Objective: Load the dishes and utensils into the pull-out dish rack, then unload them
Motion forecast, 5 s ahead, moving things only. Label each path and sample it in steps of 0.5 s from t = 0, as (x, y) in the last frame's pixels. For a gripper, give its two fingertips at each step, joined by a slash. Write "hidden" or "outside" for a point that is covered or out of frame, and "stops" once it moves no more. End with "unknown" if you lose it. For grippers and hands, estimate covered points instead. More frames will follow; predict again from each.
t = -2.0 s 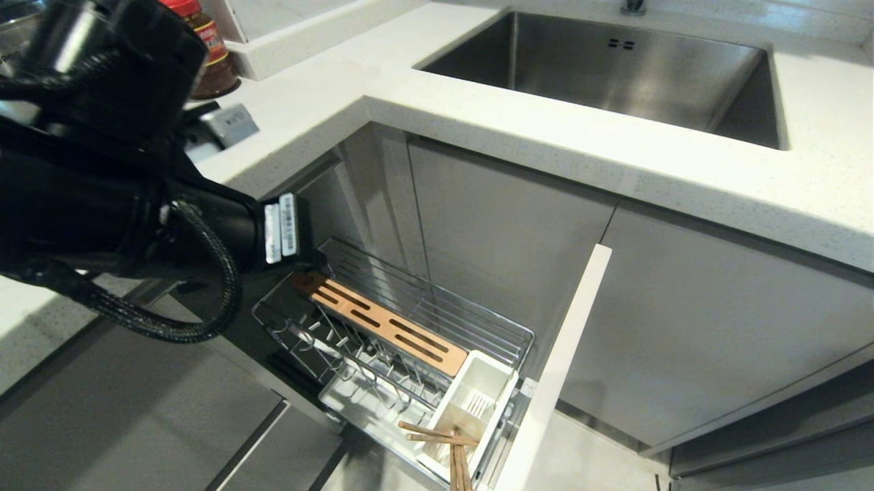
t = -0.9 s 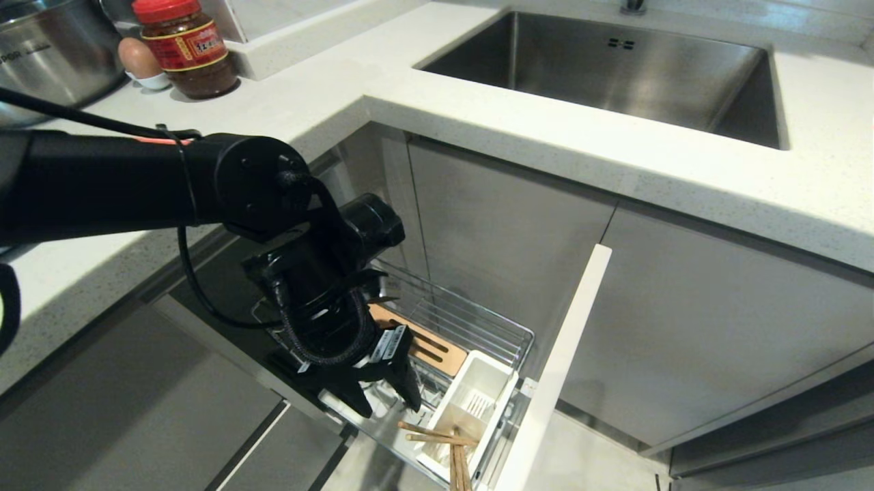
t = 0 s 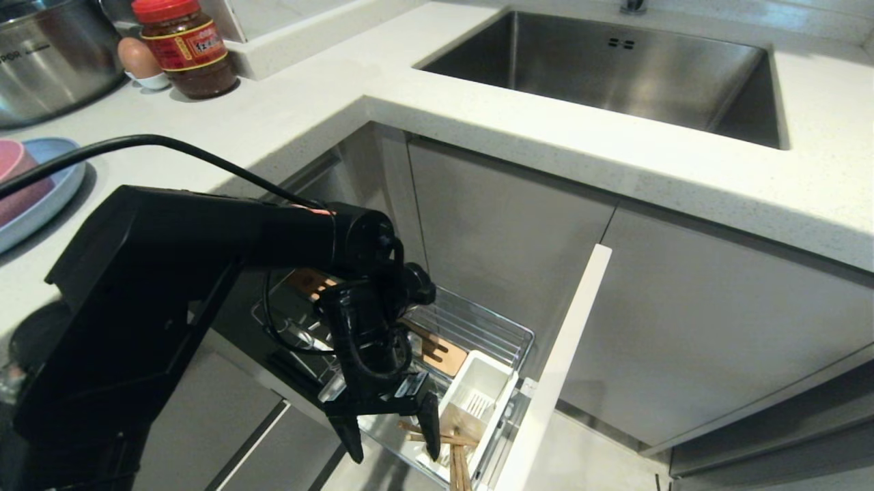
wooden chopstick: (436, 432) (436, 432) (436, 432) (436, 432) (437, 435) (435, 437) (425, 432) (401, 422) (366, 391) (266, 301) (130, 149)
robot's left gripper: (359, 460)/(433, 459) (366, 468)/(444, 467) (371, 469)/(450, 466) (381, 469)/(452, 464) (413, 466)/(423, 465) (417, 471)/(423, 471) (407, 469)/(414, 468) (366, 470)/(374, 470) (332, 450)/(340, 451) (229, 391)/(235, 392) (32, 191)/(36, 187)

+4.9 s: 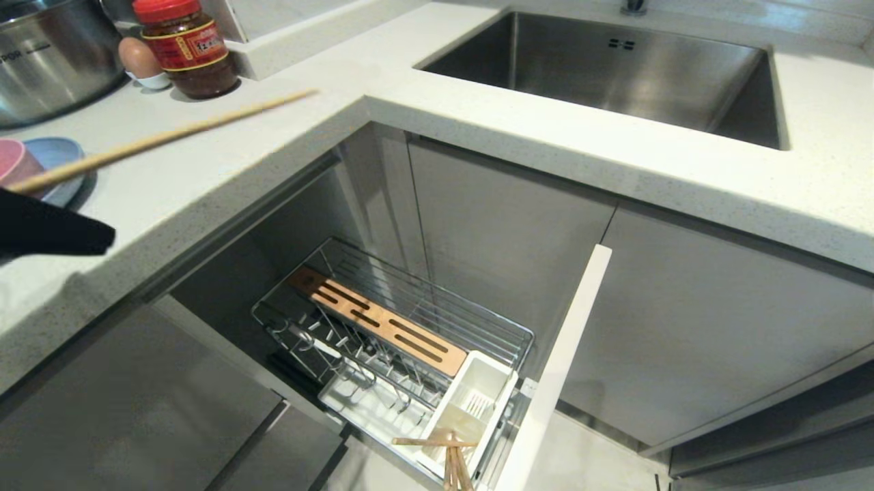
robot's left gripper: (100, 252)/(104, 250) outside outside outside outside outside outside outside outside outside outside

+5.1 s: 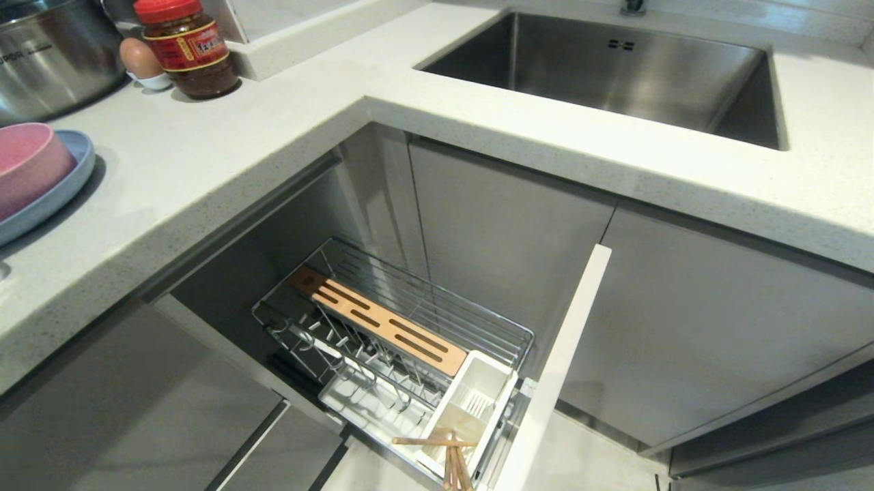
robot's left gripper: outside (74, 26)/(75, 25) (309, 268)/(310, 268) (350, 349)/(352, 349) (361, 378)/(387, 379) (354, 405)/(412, 408) (337, 435)/(405, 451) (345, 448)/(417, 465) (365, 450)/(437, 462) (367, 457)/(441, 468) (369, 460)/(440, 471)

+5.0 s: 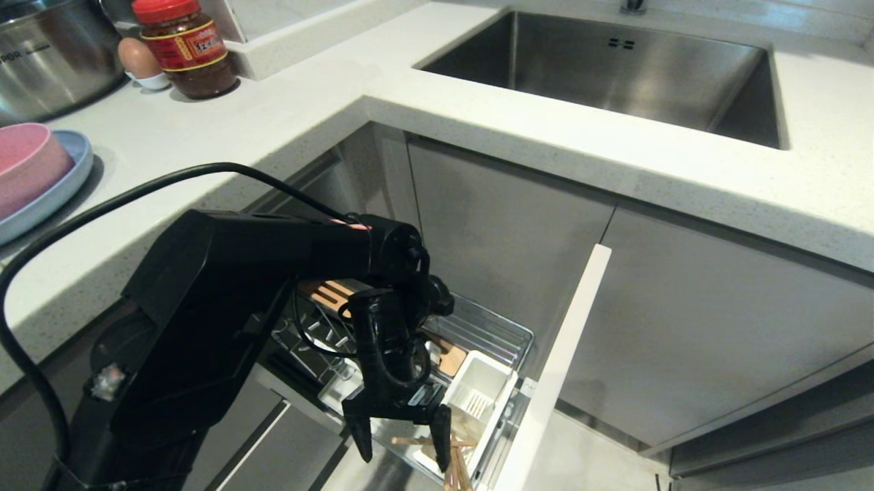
wooden chopstick: (433, 442) (433, 442) (430, 444) (423, 431) (380, 394) (280, 352) hidden hidden hidden hidden hidden
robot's left gripper: (369, 460)/(440, 471) (399, 465)/(420, 468) (409, 471)/(414, 472) (390, 460)/(395, 461) (344, 420)/(349, 422) (236, 393)/(240, 397) outside outside outside outside outside

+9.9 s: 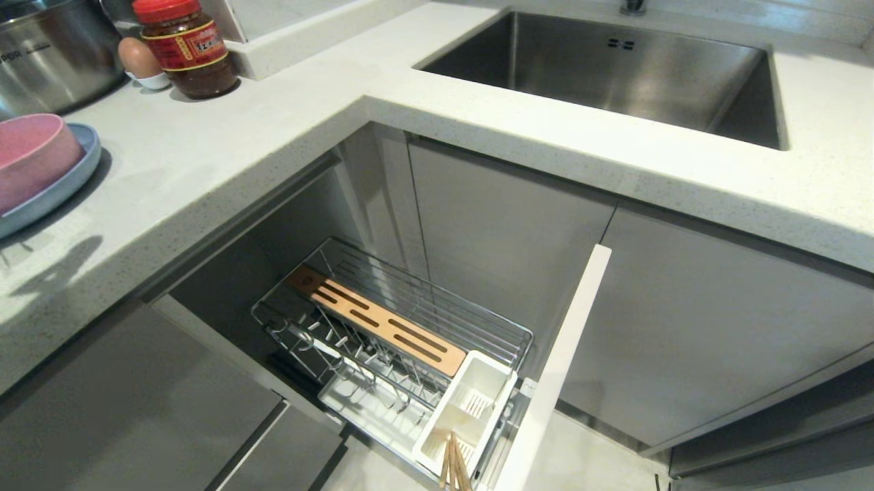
wooden chopstick: hidden hidden hidden hidden hidden hidden hidden hidden hidden (129, 244) (165, 258)
wooden chopstick: hidden hidden hidden hidden hidden hidden hidden hidden hidden (100, 253) (140, 265)
blue plate: (34, 181) (34, 181) (34, 181) (34, 181) (34, 181) (34, 181) (39, 186) (73, 203) (117, 219) (159, 235) (190, 253)
pink bowl: (30, 160) (30, 160) (30, 160) (30, 160) (30, 160) (30, 160) (36, 164) (76, 183) (131, 202) (178, 220) (210, 237)

